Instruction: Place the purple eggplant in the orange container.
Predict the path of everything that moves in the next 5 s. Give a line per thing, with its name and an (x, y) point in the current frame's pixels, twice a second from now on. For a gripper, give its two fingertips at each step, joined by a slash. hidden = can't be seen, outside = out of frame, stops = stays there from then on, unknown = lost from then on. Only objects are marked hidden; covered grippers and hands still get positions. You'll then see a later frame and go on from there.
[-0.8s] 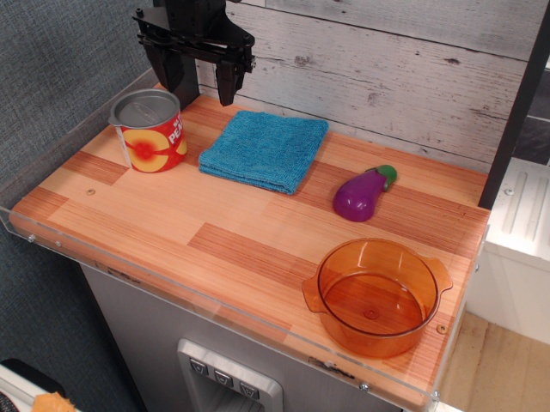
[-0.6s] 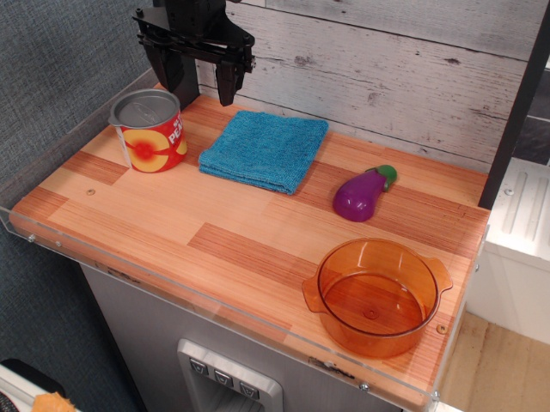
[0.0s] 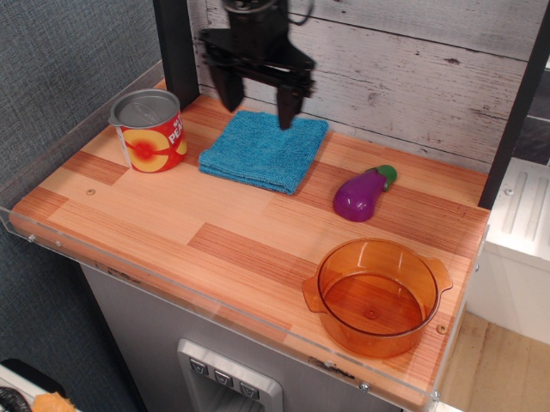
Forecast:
purple toy eggplant: (363, 194) (363, 194) (363, 194) (363, 194) (361, 194) (354, 190) (344, 183) (335, 175) (333, 185) (349, 235) (365, 278)
black robot gripper: (231, 111)/(285, 129) (281, 148)/(332, 171) (309, 167)/(357, 193) (327, 182)/(374, 208) (329, 191)/(375, 217) (324, 192)/(368, 216) (315, 187)/(357, 209) (306, 179)/(350, 203) (302, 188)/(351, 215) (316, 239)/(371, 267) (329, 281)/(390, 310)

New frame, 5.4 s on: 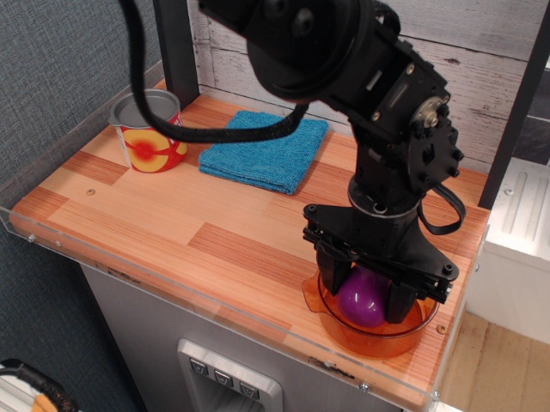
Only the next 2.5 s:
black robot gripper: (333, 294)/(394, 323) (333, 294)/(403, 326) (321, 267)/(396, 299) (244, 218)/(315, 245) (166, 168)/(234, 191) (104, 129)/(169, 148)

